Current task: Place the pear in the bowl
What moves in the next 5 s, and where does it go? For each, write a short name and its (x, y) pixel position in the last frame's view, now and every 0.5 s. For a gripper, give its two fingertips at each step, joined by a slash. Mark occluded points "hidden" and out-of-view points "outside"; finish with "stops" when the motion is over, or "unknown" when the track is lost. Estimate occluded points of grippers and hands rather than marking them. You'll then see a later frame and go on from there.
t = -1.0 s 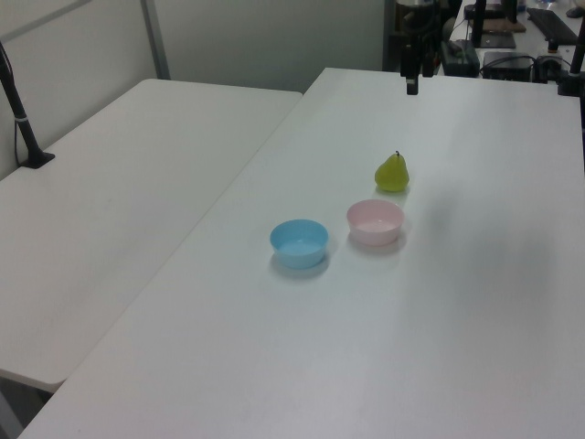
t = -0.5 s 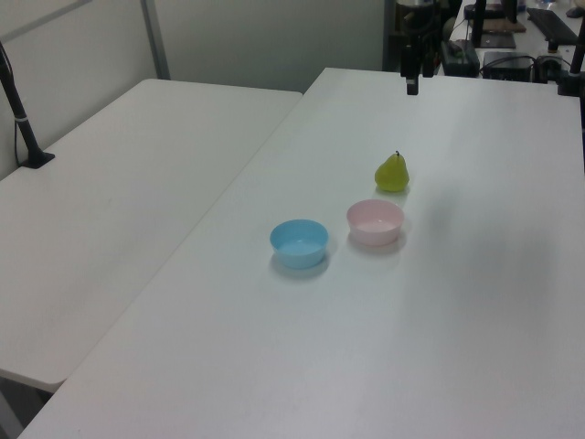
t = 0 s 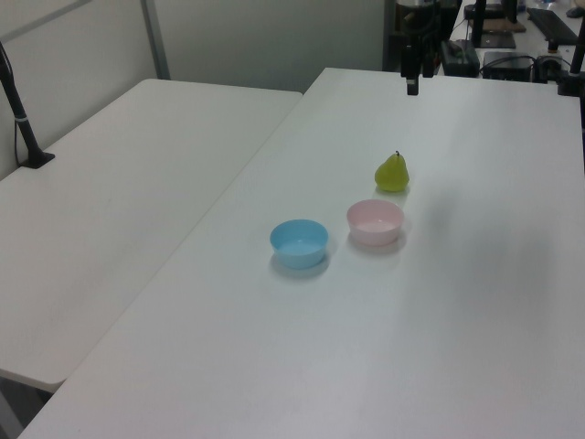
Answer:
green pear: (392, 175) (392, 175) (392, 175) (392, 175) (390, 176) (386, 146) (374, 160) (375, 190) (377, 213) (378, 219) (378, 219)
gripper: (429, 76)/(414, 93) (423, 94)/(411, 112) (409, 131)/(399, 150) (403, 155)/(395, 175) (398, 169)/(393, 184) (393, 141)/(387, 154) (381, 152)/(376, 167) (380, 182)/(376, 198) (383, 199)/(378, 223) (391, 150)/(384, 173) (417, 92)/(404, 110)

